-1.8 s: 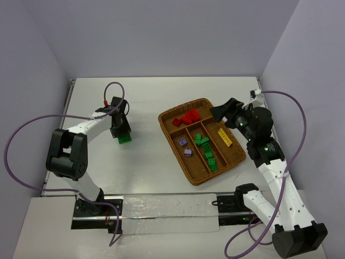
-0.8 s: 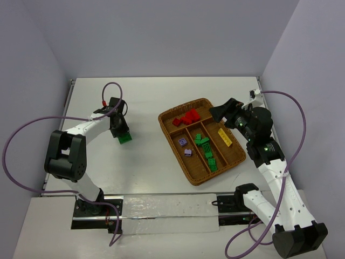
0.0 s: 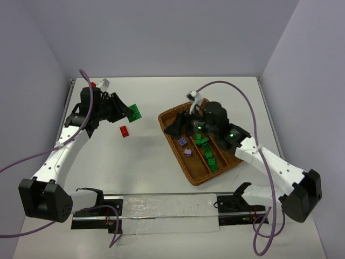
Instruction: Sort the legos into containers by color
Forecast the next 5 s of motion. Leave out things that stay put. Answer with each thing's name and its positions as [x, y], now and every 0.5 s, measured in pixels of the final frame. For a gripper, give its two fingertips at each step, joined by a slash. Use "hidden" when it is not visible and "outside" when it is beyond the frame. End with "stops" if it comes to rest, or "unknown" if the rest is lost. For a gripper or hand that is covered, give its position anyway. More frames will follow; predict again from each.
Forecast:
wide green lego brick: [135, 116] [137, 120] [137, 121] [136, 122] [136, 125] [149, 125] [186, 125] [203, 134] [198, 137] stops
narrow green lego brick: [133, 108] [135, 111] [134, 113] [134, 113] [132, 117] [130, 117] [127, 115] [127, 115] [131, 117] [142, 122] [145, 124]
square green lego brick: [132, 113] [134, 116] [133, 118] [133, 118] [130, 122] [127, 123] [125, 120] [125, 120] [129, 122] [139, 127] [142, 128]
robot's left gripper: [128, 114]/[133, 111] [131, 117]/[135, 114] [131, 118]/[135, 116] [130, 119]/[134, 116] [128, 122]/[132, 120] [125, 124]/[129, 121] [122, 121]/[127, 118] [123, 121]/[127, 118] [124, 121]/[128, 118] [136, 126]/[140, 124] [146, 128]/[150, 128]
robot's right gripper: [165, 130]/[175, 125] [144, 125]/[153, 121] [138, 123]/[143, 121] [138, 123]/[140, 122] [138, 127]/[139, 126] [146, 128]/[148, 128] [198, 125]/[200, 125] [203, 136]/[205, 136] [194, 136]/[205, 139] [196, 117]/[208, 117] [159, 122]/[168, 120]

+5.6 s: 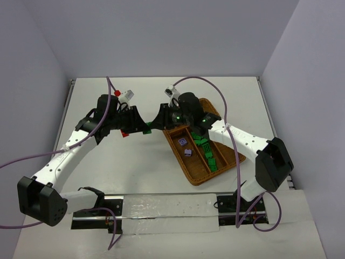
narrow green lego brick: [149, 125] [149, 125] [157, 124] [207, 129] [209, 150] [204, 155] stops
square green lego brick: [146, 129] [146, 129] [146, 125] [147, 125] [153, 124] [161, 120] [178, 125] [201, 141] [213, 151] [215, 155] [217, 160]
robot's left gripper: [145, 129]/[149, 128] [144, 129]/[148, 128] [144, 125]/[148, 125] [145, 126]/[149, 125] [153, 125]/[158, 124] [157, 123]/[162, 121] [181, 124]/[186, 124] [204, 147]/[209, 147] [212, 154]/[222, 156] [197, 149]/[212, 151] [121, 137]/[136, 129]
robot's right gripper: [150, 126]/[153, 125] [151, 124]/[153, 124] [160, 123]/[162, 123] [209, 131]/[210, 132] [210, 148]/[212, 149] [207, 148]/[217, 151] [214, 136]/[226, 140] [232, 133]/[243, 138] [235, 133]/[247, 139] [233, 132]/[245, 138] [225, 131]/[236, 136]

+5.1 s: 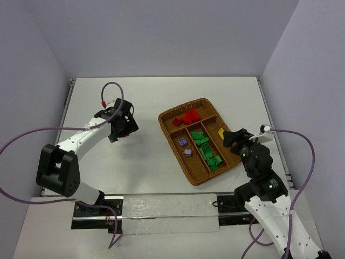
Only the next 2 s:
red lego brick: [125, 131] [125, 131] [137, 128] [164, 123] [175, 122]
robot's left gripper: [118, 139]/[134, 131] [116, 138]/[131, 133] [124, 132]/[129, 130] [167, 115]/[173, 115] [163, 121]/[179, 120]

